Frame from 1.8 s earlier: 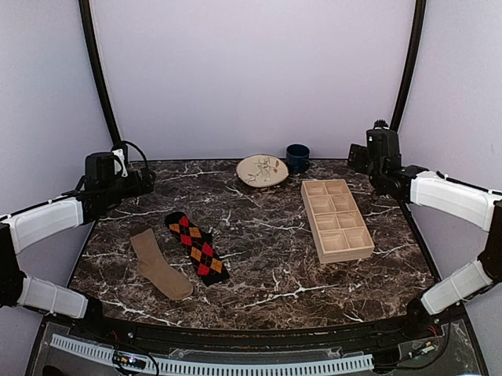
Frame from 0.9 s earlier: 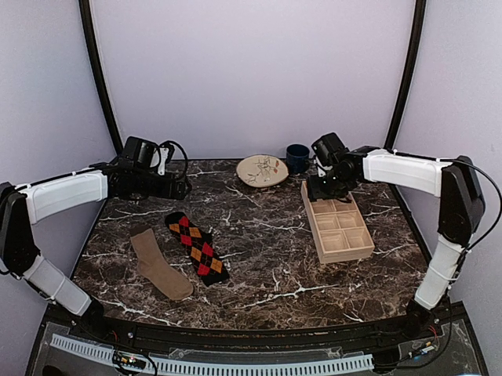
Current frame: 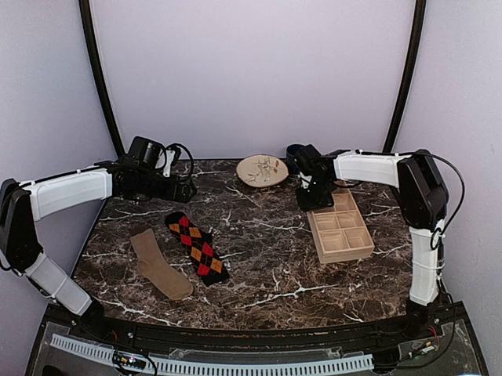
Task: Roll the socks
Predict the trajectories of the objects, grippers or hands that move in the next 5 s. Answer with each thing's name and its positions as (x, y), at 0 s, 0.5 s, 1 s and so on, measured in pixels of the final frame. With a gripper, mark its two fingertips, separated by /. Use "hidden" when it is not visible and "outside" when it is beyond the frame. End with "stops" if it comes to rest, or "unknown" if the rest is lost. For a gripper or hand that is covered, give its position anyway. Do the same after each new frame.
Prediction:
wooden compartment tray: (336, 219) (335, 220) (311, 240) (287, 233) (271, 228) (270, 226) (268, 225) (267, 224) (266, 224) (264, 224) (247, 213)
robot's left gripper: (171, 189)/(197, 192) (171, 189)/(197, 192) (173, 186)/(199, 187) (172, 191)/(198, 190) (177, 201)/(203, 196) (182, 207)/(206, 202) (198, 204)/(221, 206) (202, 212)/(223, 216) (211, 212)/(225, 215) (214, 215)/(219, 216) (202, 209)/(204, 210)
robot's right gripper: (304, 209)/(311, 208) (307, 210)/(308, 210) (285, 237)/(286, 236) (259, 236)/(260, 235) (247, 238)/(249, 234) (242, 224)/(251, 209) (263, 197)/(278, 186) (292, 213)/(307, 208) (304, 220)/(318, 217) (310, 220)/(324, 218) (314, 217)/(328, 215)

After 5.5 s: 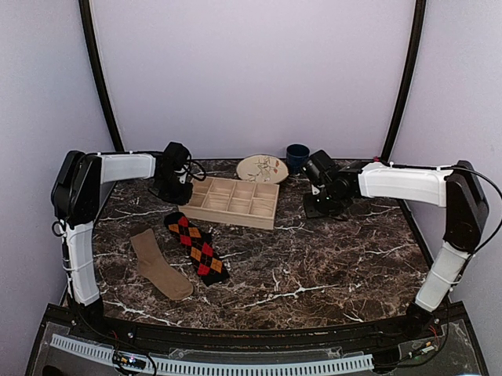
wooden compartment tray: (231, 202) (221, 197) (218, 195) stops
robot's left gripper: (182, 202)/(184, 202) (174, 193)/(176, 194) (171, 192)/(173, 192) (163, 190)/(172, 193) (160, 177)/(174, 178) (162, 178)/(188, 179) (156, 210)/(177, 206) (158, 223)/(175, 219) (160, 232)/(177, 228) stops
robot's right gripper: (307, 213)/(321, 211) (301, 209)/(315, 207) (296, 208)/(311, 206) (292, 205)/(308, 202) (287, 182)/(315, 175) (265, 182)/(287, 171) (229, 240)/(244, 220) (217, 274)/(228, 249) (213, 282)/(222, 258) (215, 282)/(221, 263) (214, 282)/(217, 274)

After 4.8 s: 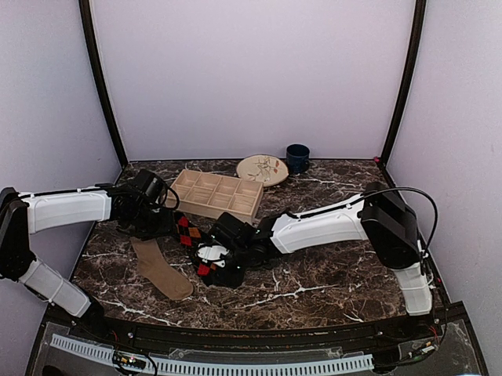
black, red and orange argyle sock: (197, 248) (205, 250) (214, 252) (217, 253) (217, 253) (217, 253) (217, 253) (220, 254) (241, 261) (261, 268) (272, 272)
robot's left gripper: (160, 234)/(177, 230) (158, 233)/(175, 229) (164, 224)/(182, 220) (177, 211)/(194, 209) (170, 233)/(188, 232) (169, 237)/(188, 237) (176, 236)/(191, 235) (189, 231)/(199, 231) (212, 228)/(220, 228) (248, 230)/(255, 232) (258, 224)/(266, 227)
robot's right gripper: (215, 285)/(221, 269) (215, 280)/(217, 276) (244, 255)/(248, 251) (263, 229)/(272, 224) (236, 264)/(248, 251) (233, 272)/(243, 259) (240, 280)/(248, 269) (247, 276)/(249, 274) (265, 283)/(265, 283) (285, 293)/(285, 293) (293, 297)/(297, 295)

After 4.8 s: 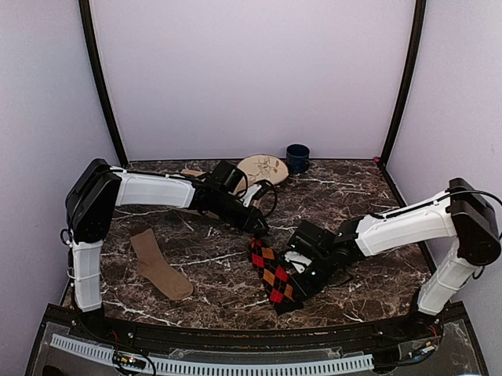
black, red and orange argyle sock: (273, 273) (270, 269) (270, 269) (270, 269) (270, 269) (270, 269) (272, 267) (279, 257) (283, 243) (285, 237) (285, 237)
robot's left gripper: (262, 228)/(268, 230) (247, 197)/(257, 200) (220, 208)/(231, 210) (204, 218)/(215, 220) (201, 221)/(213, 223) (201, 221)/(213, 223) (204, 216)/(215, 218) (208, 215)/(219, 218) (220, 215)/(231, 219) (216, 215)/(240, 223) (205, 209)/(230, 211)
robot's right gripper: (294, 298)/(294, 298) (282, 279)/(295, 271) (259, 248)/(272, 240) (250, 233)/(263, 224) (249, 237)/(260, 229) (253, 234)/(254, 233) (261, 229)/(261, 229) (281, 222)/(281, 222) (291, 200)/(291, 200) (288, 204)/(298, 201) (289, 192)/(303, 188)

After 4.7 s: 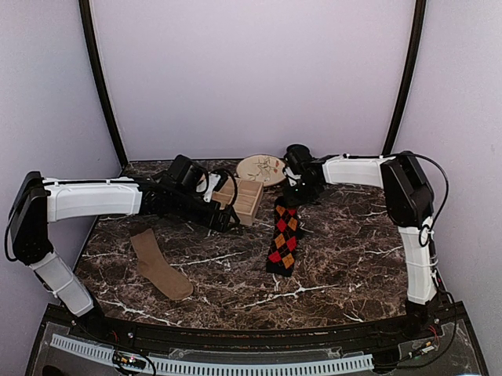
robot's left gripper: (214, 215)/(239, 222) (186, 229)/(207, 221) (191, 228)/(207, 224) (196, 221)/(218, 222) (203, 220)/(230, 222) (210, 222)/(234, 226) (202, 222)/(226, 226) (202, 223)/(226, 228) (201, 223)/(225, 227) (214, 232)/(235, 239) (233, 247)/(252, 259)
robot's right gripper: (287, 203)/(300, 200) (289, 182)/(304, 178) (279, 209)/(293, 201) (288, 254)/(300, 242) (287, 273)/(299, 259) (283, 281)/(293, 268) (283, 282)/(291, 270) (277, 278)/(282, 271) (278, 275)/(279, 274) (277, 278)/(277, 278) (272, 277)/(272, 277)

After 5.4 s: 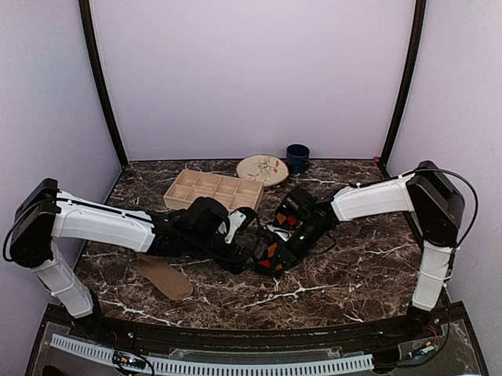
robot's left gripper: (240, 249)/(258, 262) (242, 254)/(259, 268) (245, 258)/(261, 273) (239, 257)/(257, 272) (243, 251)/(261, 265) (244, 249)/(263, 263) (247, 248)/(266, 262) (245, 250)/(264, 262) (239, 249)/(260, 259) (236, 247)/(258, 254) (236, 246)/(257, 252)
robot's right gripper: (271, 273)/(272, 273) (272, 269)/(272, 269) (271, 268)/(271, 268) (271, 269)/(271, 269) (271, 269)/(272, 269) (271, 267)/(274, 268) (272, 264)/(277, 266) (273, 261)/(278, 262) (277, 252)/(282, 252) (274, 257)/(280, 256) (265, 252)/(271, 249)

